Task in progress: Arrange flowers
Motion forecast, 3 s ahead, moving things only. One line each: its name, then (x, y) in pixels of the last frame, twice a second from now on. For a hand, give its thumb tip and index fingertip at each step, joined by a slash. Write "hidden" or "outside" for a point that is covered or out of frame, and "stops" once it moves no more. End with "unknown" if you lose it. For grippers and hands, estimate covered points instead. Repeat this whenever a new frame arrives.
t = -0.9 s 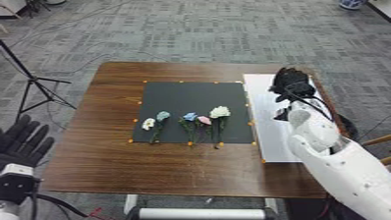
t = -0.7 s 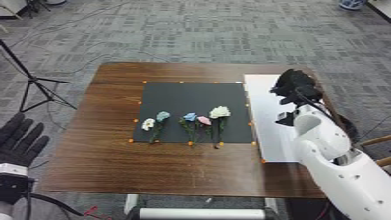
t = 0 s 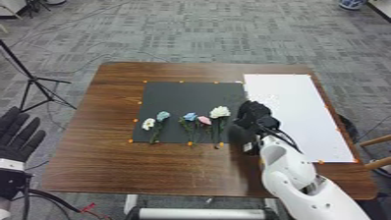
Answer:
left hand: (43, 133)/(37, 120) (41, 134)/(35, 121) (39, 135)/(33, 122) (38, 128)/(32, 115) (36, 120)/(29, 107) (35, 112)/(26, 99) (33, 103)/(23, 90)
right hand: (235, 128)/(235, 122) (228, 130)/(231, 124) (230, 127)/(233, 119) (268, 95)/(266, 87) (272, 86)/(272, 77) (267, 83)/(271, 73) (263, 80)/(269, 70)

